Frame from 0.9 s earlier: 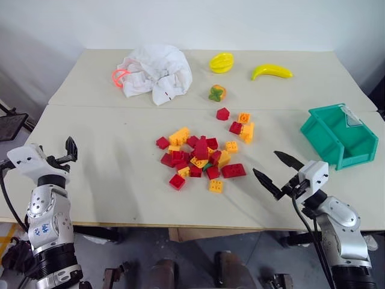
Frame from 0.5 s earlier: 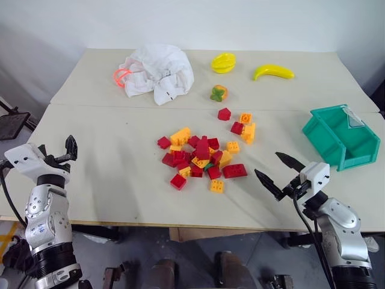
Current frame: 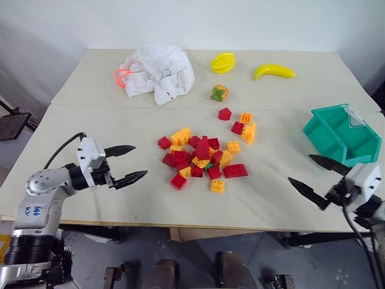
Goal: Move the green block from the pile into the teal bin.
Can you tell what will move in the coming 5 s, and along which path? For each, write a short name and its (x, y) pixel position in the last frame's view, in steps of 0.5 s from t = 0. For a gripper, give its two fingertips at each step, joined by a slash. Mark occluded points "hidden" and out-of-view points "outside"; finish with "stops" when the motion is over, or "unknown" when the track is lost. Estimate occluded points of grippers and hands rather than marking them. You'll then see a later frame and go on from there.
green block: (208, 164) (208, 164) (208, 164) (207, 163) (205, 162) (204, 161) (204, 161) (204, 161) (206, 154) (237, 128) (279, 129)
long red block: (202, 148) (202, 148) (202, 148) (204, 144) (211, 135) (215, 129) (215, 129) (215, 129) (216, 130) stops
curved yellow block: (200, 161) (200, 161) (200, 161) (198, 157) (193, 149) (189, 144) (189, 144) (189, 144) (191, 144) stops
small red block: (215, 157) (215, 157) (215, 157) (212, 151) (202, 134) (197, 124) (197, 124) (197, 124) (198, 124) stops
small red block: (196, 171) (196, 171) (196, 171) (195, 171) (194, 171) (193, 171) (193, 171) (193, 171) (191, 173) (192, 178) (191, 178)
left gripper: (148, 171)/(136, 147) (147, 176)/(141, 149) (142, 185)/(133, 160) (143, 189)/(133, 164) (147, 187)/(137, 162) (150, 186)/(139, 160) (150, 185)/(138, 160) (150, 185)/(138, 161) (155, 183)/(142, 157) (168, 177)/(154, 151) (163, 176)/(150, 152)
right gripper: (288, 177)/(309, 155) (293, 178)/(309, 154) (233, 174)/(237, 166) (210, 167)/(210, 165) (229, 165)/(229, 163) (249, 168)/(249, 163) (220, 173)/(219, 156) (204, 172)/(200, 150) (208, 160)/(207, 147) (233, 138)/(239, 124) (247, 150)/(256, 132)

